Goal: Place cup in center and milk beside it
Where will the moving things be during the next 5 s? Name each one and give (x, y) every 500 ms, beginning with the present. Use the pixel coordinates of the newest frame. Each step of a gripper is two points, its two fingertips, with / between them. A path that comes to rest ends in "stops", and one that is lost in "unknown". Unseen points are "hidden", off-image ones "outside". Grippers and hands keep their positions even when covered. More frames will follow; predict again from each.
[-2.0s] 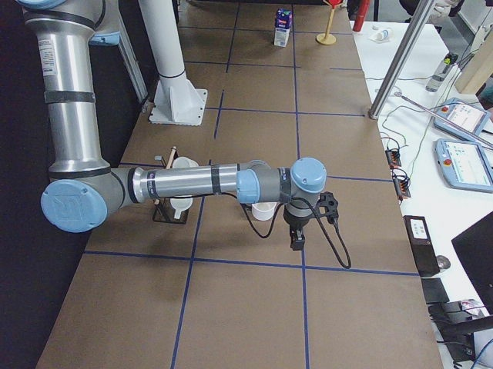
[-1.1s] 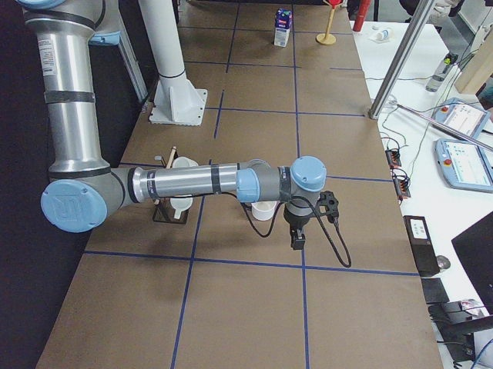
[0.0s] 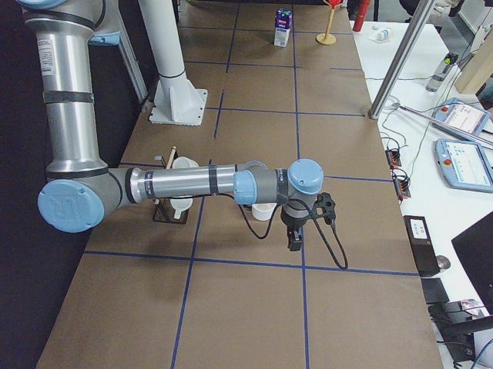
white cup with dark handle: (263, 208) (263, 208) (263, 205) (265, 196) (267, 186) (274, 156) (281, 121) (283, 113) (284, 108) stops
robot's right gripper: (287, 220)/(291, 245) (281, 204)/(284, 228) (268, 200)/(269, 222) (265, 207)/(266, 224) (265, 209)/(265, 211) (280, 158)/(280, 159) (285, 119)/(285, 120) (283, 112)/(283, 113) (284, 111)/(284, 112) (285, 112)/(285, 115) (293, 103)/(291, 118)

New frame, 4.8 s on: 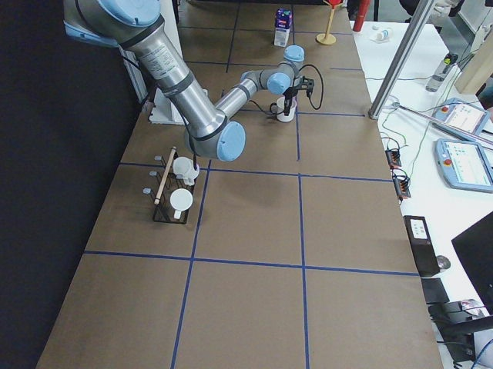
blue and white milk carton: (283, 28) (283, 28) (283, 28) (283, 28) (284, 28) (285, 32) (287, 53) (289, 74) (288, 84) stops
robot's left gripper: outside (288, 3)/(286, 8) (286, 10)/(284, 16) (284, 15)/(281, 21) (283, 19)/(281, 24) (289, 19)/(288, 22) (294, 37)/(294, 40) (291, 66)/(292, 70) (289, 75)/(290, 79) (290, 77)/(291, 82) (294, 66)/(297, 75)
robot's right gripper: (289, 105)/(287, 114) (291, 111)/(290, 127) (292, 116)/(291, 132) (292, 116)/(291, 132) (292, 117)/(291, 133) (293, 117)/(292, 133) (296, 138)/(296, 156) (296, 158)/(299, 178) stops

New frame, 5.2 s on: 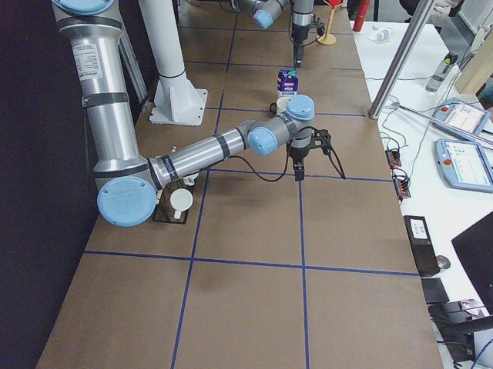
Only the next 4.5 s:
robot's left gripper: (297, 55)/(299, 62) (297, 28)/(296, 34) (299, 1)/(295, 8) outside outside outside outside stops
robot's right gripper: (295, 160)/(298, 179) (300, 173)/(303, 194) (304, 216)/(309, 241) (300, 233)/(306, 261) (297, 235)/(303, 262) (295, 228)/(302, 255) (289, 229)/(296, 255) (285, 221)/(291, 247) (280, 222)/(285, 247) (279, 222)/(284, 248)

